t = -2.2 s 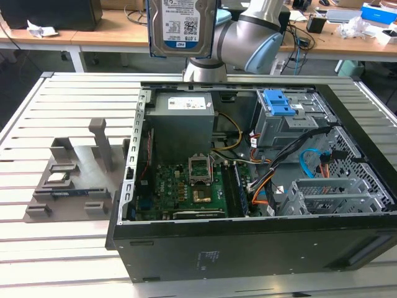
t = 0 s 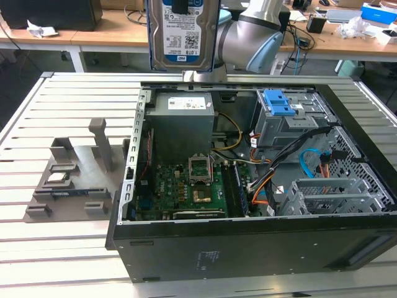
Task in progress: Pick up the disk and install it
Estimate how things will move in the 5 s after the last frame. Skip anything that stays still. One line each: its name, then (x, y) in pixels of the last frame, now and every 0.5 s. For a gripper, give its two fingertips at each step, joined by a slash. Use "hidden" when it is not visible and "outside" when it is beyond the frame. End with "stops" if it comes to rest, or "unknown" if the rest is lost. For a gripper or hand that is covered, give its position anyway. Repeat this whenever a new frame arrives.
hard disk in blue caddy: (184, 24) (184, 26) (184, 28) (184, 30) (184, 32) (184, 35) (184, 38) (184, 40) (184, 43) (184, 46) (184, 49)
gripper: (184, 6)/(185, 12) (184, 9)/(185, 15) (184, 10)/(185, 17) (185, 13)/(185, 19) (185, 15)/(186, 22) (185, 18)/(186, 25) (185, 20)/(186, 28) (186, 24)/(187, 31) (186, 26)/(187, 34) (186, 29)/(187, 37) (187, 33)/(188, 42)

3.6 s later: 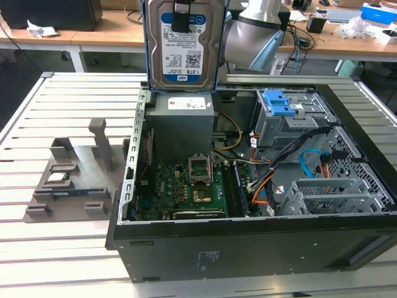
hard disk in blue caddy: (184, 40) (184, 43) (184, 47) (184, 50) (184, 53) (184, 57) (185, 61) (185, 65) (185, 70) (185, 74) (185, 79)
gripper: (186, 24)/(187, 31) (186, 27)/(187, 35) (186, 30)/(187, 38) (187, 34)/(188, 42) (187, 37)/(188, 46) (188, 41)/(189, 51) (188, 45)/(189, 54) (188, 48)/(190, 58) (189, 53)/(190, 64) (189, 58)/(191, 69) (190, 62)/(191, 73)

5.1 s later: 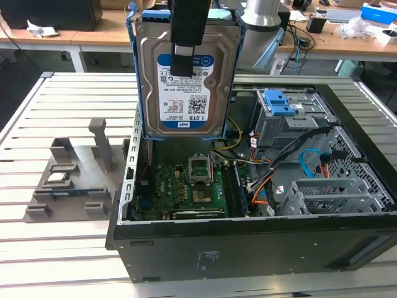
hard disk in blue caddy: (185, 79) (185, 83) (190, 84) (197, 84) (207, 85) (217, 85) (227, 85) (238, 85) (250, 86) (262, 86) (274, 86)
gripper: (190, 62)/(192, 74) (190, 66)/(192, 78) (193, 67)/(195, 79) (203, 67)/(206, 79) (212, 67)/(215, 80) (219, 68)/(223, 80) (230, 68)/(234, 80) (238, 69)/(243, 81) (248, 69)/(253, 81) (260, 69)/(266, 81) (273, 70)/(280, 82)

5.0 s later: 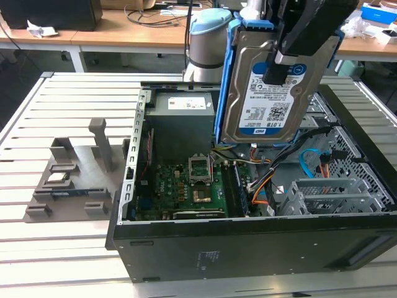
hard disk in blue caddy: (274, 86) (290, 86) (306, 86) (322, 86) (335, 87) (350, 87) (362, 88) (369, 90) (377, 92) (384, 94) (390, 97)
gripper: (273, 70)/(280, 82) (289, 70)/(297, 82) (306, 70)/(315, 82) (320, 71)/(329, 83) (333, 71)/(344, 83) (348, 71)/(359, 83) (361, 72)/(372, 84) (368, 75)/(381, 87) (377, 77)/(389, 89) (383, 78)/(395, 90) (390, 82)/outside

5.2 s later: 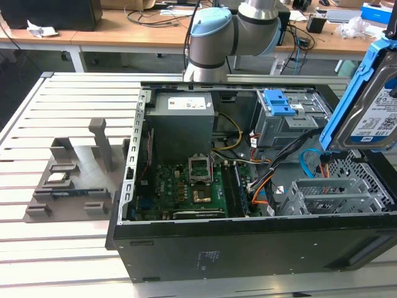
hard disk in blue caddy: (392, 98) (388, 106) (384, 114) (382, 126) (381, 134) (379, 136) (378, 137) (376, 138) (372, 137) (368, 143) (364, 150)
gripper: (390, 84)/outside (385, 90)/outside (382, 99)/(394, 112) (383, 110)/(396, 123) (375, 121)/(387, 134) (375, 121)/(386, 135) (375, 121)/(386, 135) (375, 121)/(386, 135) (371, 121)/(382, 134) (368, 126)/(378, 140) (363, 134)/(374, 148)

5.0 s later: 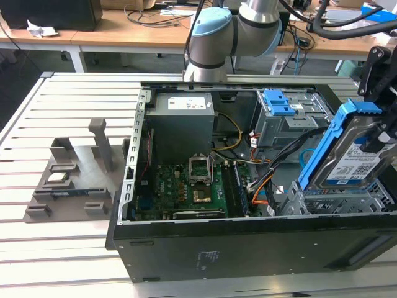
hard disk in blue caddy: (364, 150) (361, 154) (358, 157) (355, 161) (352, 165) (349, 169) (346, 171) (341, 177) (326, 196) (317, 208) (317, 208)
gripper: (363, 134)/(374, 148) (360, 138)/(370, 152) (357, 141)/(367, 155) (354, 145)/(363, 159) (351, 150)/(360, 164) (348, 154)/(357, 167) (347, 156)/(355, 169) (345, 158)/(353, 171) (345, 157)/(354, 172) (344, 154)/(356, 174) (347, 161)/(351, 168)

